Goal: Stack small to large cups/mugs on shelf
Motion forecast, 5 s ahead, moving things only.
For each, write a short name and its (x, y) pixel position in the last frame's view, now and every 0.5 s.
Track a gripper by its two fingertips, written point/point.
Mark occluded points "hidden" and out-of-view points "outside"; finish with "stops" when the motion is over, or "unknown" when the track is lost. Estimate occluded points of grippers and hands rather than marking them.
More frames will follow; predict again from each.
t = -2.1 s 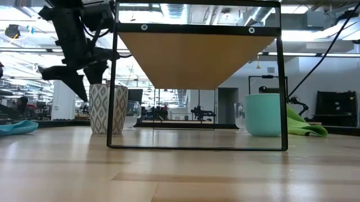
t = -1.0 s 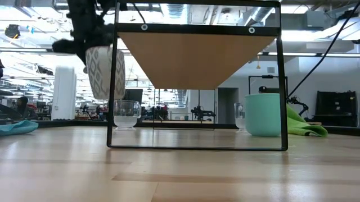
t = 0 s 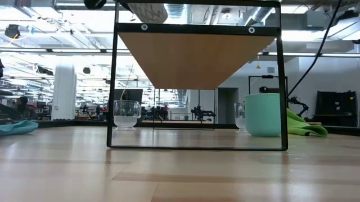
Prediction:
diamond-patterned ceramic mug: (146, 3) (154, 2) (160, 1) (168, 0) hidden hidden hidden hidden hidden hidden hidden
robot's left gripper: (134, 13)/(135, 12) (141, 6)/(142, 5) (147, 9)/(148, 9) (150, 8)/(153, 4) outside outside outside outside outside outside outside

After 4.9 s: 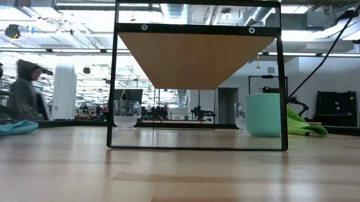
diamond-patterned ceramic mug: hidden hidden hidden hidden (184, 2) (186, 12) hidden hidden hidden hidden hidden
robot's right gripper: outside outside outside outside outside outside (157, 5)/(158, 7) (151, 21)/(152, 23) (147, 32)/(148, 33) (147, 38)/(148, 38) (147, 38)/(149, 40)

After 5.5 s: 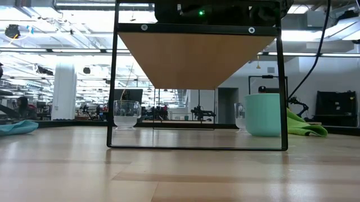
robot's right gripper: (146, 38)/(150, 42) (142, 37)/(153, 46) (140, 32)/(152, 42) (140, 37)/(153, 48) (152, 29)/(166, 40) (161, 29)/(174, 42) (229, 21)/(236, 33) (293, 40)/(288, 47) (282, 80)/(268, 79) (273, 100)/(260, 98) (270, 103)/(262, 101)

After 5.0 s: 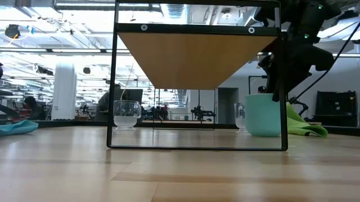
mint green cup: (265, 114) (264, 97) (263, 79) hidden hidden hidden hidden hidden hidden (254, 6) (253, 3)
robot's right gripper: (270, 103)/(262, 101) (272, 103)/(270, 103) (260, 63)/(260, 63) outside outside outside outside outside outside outside (248, 7)/(248, 7)

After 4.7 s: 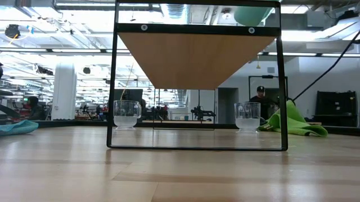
mint green cup: (254, 6) (253, 2) hidden hidden (230, 15) (229, 27) hidden hidden hidden hidden hidden
robot's right gripper: (252, 3)/(252, 2) (249, 3)/(249, 3) outside outside (228, 4)/(228, 4) (221, 27)/(221, 27) (212, 41)/(212, 41) (207, 46)/(207, 46) (206, 45)/(206, 46) (207, 46)/(206, 47) (202, 33)/(202, 35)

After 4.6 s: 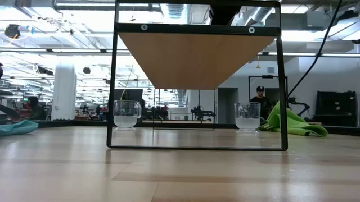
robot's left gripper: outside outside outside outside outside (107, 53)/(109, 50) (113, 94)/(113, 95) (114, 97)/(114, 98) (124, 72)/(123, 71) (123, 87)/(121, 86) (123, 95)/(120, 95)
robot's right gripper: (207, 46)/(206, 47) (202, 33)/(201, 35) (200, 35)/(200, 37) (192, 26)/(192, 30) outside/(207, 4) outside outside outside outside outside outside

